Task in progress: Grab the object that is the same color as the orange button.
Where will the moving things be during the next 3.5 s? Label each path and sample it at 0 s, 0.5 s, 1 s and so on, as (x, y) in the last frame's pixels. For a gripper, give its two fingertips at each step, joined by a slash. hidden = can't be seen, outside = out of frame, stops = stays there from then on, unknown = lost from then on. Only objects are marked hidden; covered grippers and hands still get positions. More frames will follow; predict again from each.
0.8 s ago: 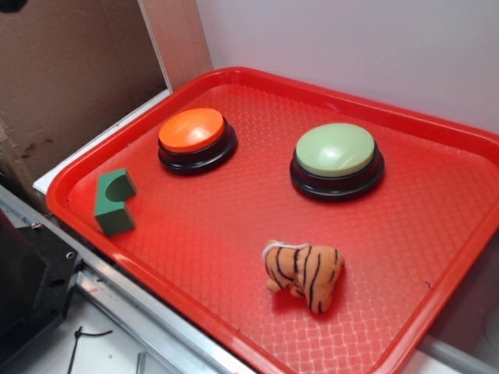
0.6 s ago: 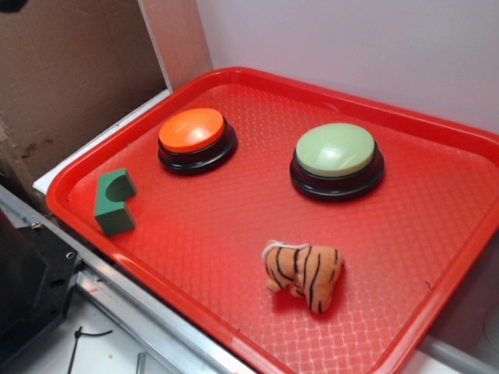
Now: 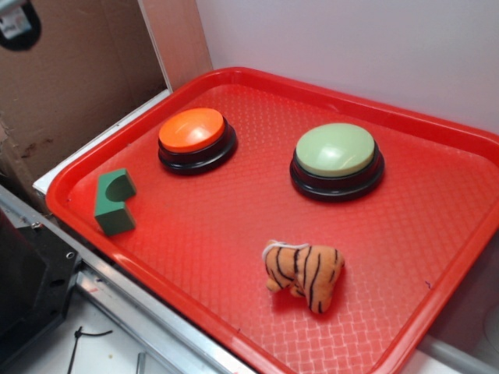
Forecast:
orange striped plush tiger: (304, 273) (304, 273) (304, 273) (304, 273) (297, 257) (289, 238) (217, 155) (147, 76)
robot's right gripper: (1, 6)/(28, 22) (116, 51)/(114, 92) (246, 133)/(236, 192) (312, 218)/(298, 278) (316, 247)/(303, 306) (318, 250)/(309, 294) (238, 166)/(246, 199) (149, 84)/(169, 99)

